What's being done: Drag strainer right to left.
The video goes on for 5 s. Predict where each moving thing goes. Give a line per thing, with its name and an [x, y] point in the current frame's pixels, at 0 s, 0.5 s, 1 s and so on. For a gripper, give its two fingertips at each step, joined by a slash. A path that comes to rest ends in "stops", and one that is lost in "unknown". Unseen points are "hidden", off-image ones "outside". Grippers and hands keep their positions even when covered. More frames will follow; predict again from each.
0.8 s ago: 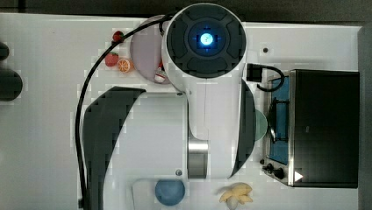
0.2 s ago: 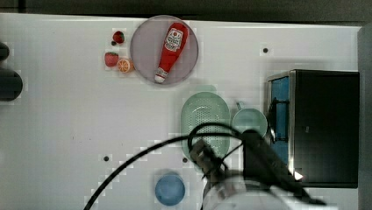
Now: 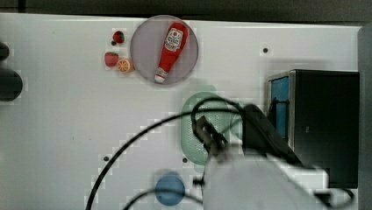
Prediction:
green oval strainer: [205, 128] [205, 128] [205, 128] [205, 128] [204, 128] [191, 130] [162, 134] [143, 133] [125, 131] [103, 127] [80, 126]
gripper: [236, 170]/[207, 132] [215, 153]/[201, 127] [203, 143]/[196, 117] [192, 135]/[189, 112] [188, 141]/[186, 118] [173, 139]/[172, 115] [142, 145]/[139, 122] [126, 142]/[125, 118] [112, 134]/[111, 112] [96, 130]/[97, 107] [67, 133]/[69, 110]

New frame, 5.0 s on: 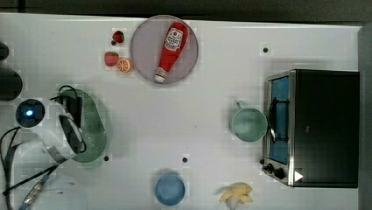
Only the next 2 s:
green oval strainer: [81, 125] [74, 128] [67, 130] stops
gripper: [70, 133]/[71, 110] [55, 139]/[55, 115] [69, 146]/[66, 121] [102, 114]/[85, 77] [267, 134]/[250, 89]

